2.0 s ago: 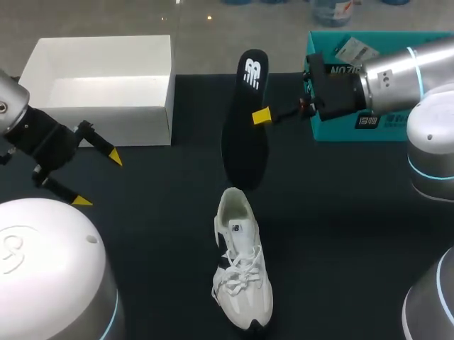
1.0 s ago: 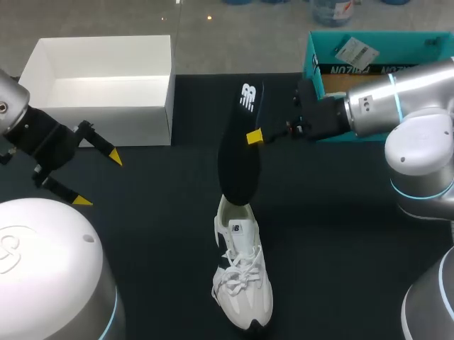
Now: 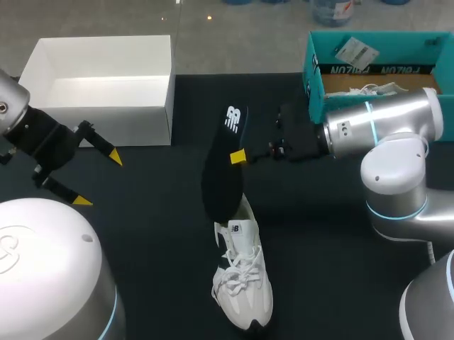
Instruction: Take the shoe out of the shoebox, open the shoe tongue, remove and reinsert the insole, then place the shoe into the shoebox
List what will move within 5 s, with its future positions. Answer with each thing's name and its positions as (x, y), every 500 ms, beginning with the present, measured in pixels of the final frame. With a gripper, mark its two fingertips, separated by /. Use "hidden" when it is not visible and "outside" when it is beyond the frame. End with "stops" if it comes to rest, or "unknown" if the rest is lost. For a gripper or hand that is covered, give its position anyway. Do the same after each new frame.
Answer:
black insole with white logo: (225, 162) (230, 156) (235, 151) (241, 148) (247, 151) (250, 158) (250, 162) (252, 157) (252, 159) (251, 161) (247, 156)
robot's right gripper: (231, 161)/(231, 161) (230, 164)/(230, 164) (236, 147)/(236, 147) (247, 146)/(247, 146) (255, 149)/(255, 149) (256, 160)/(256, 160) (256, 164)/(256, 164) (259, 152)/(259, 152) (259, 160)/(259, 160) (259, 162)/(259, 162) (253, 153)/(253, 153)

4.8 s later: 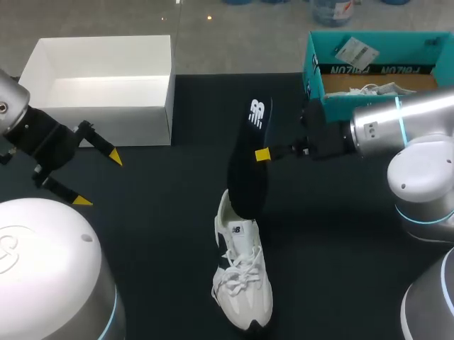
black insole with white logo: (250, 157) (241, 155) (239, 163) (238, 177) (237, 188) (236, 197) (237, 210) (237, 215) (237, 216) (238, 216) (237, 221)
robot's right gripper: (256, 156)/(257, 156) (247, 154)/(248, 154) (245, 164)/(246, 164) (243, 178)/(243, 178) (243, 188)/(244, 187) (242, 197)/(243, 196) (241, 212)/(241, 212) (241, 218)/(241, 218) (237, 209)/(243, 208) (238, 198)/(242, 197) (239, 201)/(240, 201)

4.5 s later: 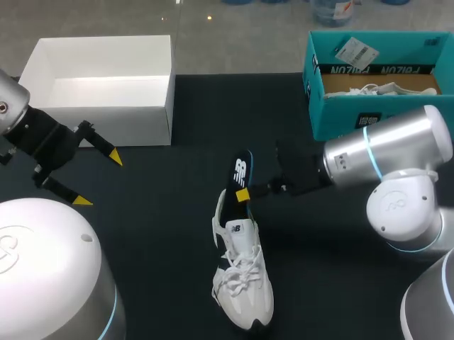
black insole with white logo: (238, 216) (237, 221) (237, 225) (236, 230) (236, 232) (236, 233) (237, 244) (237, 248) (237, 247) (238, 250) (239, 258)
robot's right gripper: (238, 198)/(242, 197) (239, 201)/(240, 201) (235, 214)/(235, 214) (233, 211)/(238, 210) (237, 200)/(241, 198) (242, 199)/(243, 199) (238, 215)/(239, 215) (238, 218)/(239, 217) (239, 206)/(241, 206) (239, 206)/(240, 206) (238, 223)/(239, 223)

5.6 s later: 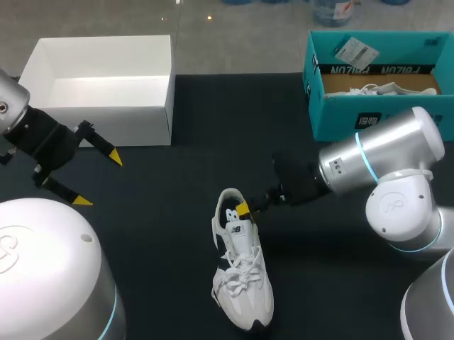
robot's right gripper: (238, 213)/(243, 212) (238, 211)/(238, 211) (238, 223)/(238, 223) (232, 212)/(244, 210) (230, 196)/(249, 192) (234, 191)/(262, 195) (234, 186)/(265, 188) (234, 196)/(261, 199) (236, 198)/(237, 198) (232, 213)/(232, 213) (233, 225)/(233, 225)

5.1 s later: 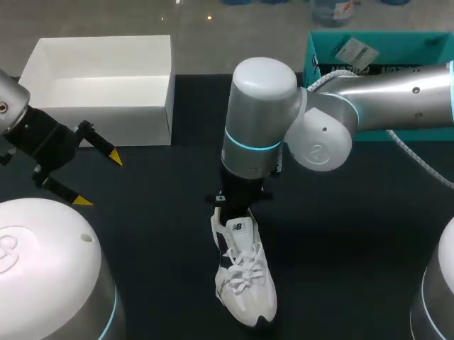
robot's right gripper: (232, 228)/(232, 228) (230, 234)/(230, 234) (232, 225)/(232, 225) (238, 225)/(238, 225) (237, 233)/(237, 233) (235, 235)/(235, 235) (233, 236)/(238, 236) (224, 237)/(242, 237) (218, 228)/(247, 228) (212, 205)/(251, 203) (230, 225)/(241, 225)

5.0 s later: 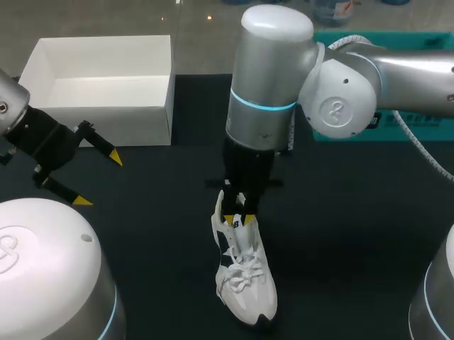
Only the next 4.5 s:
robot's right gripper: (230, 225)/(241, 225) (237, 239)/(237, 239) (236, 238)/(236, 238) (235, 224)/(235, 224) (232, 206)/(234, 205) (224, 207)/(241, 193) (232, 210)/(244, 186) (239, 203)/(243, 172) (231, 202)/(234, 171) (232, 208)/(233, 177)

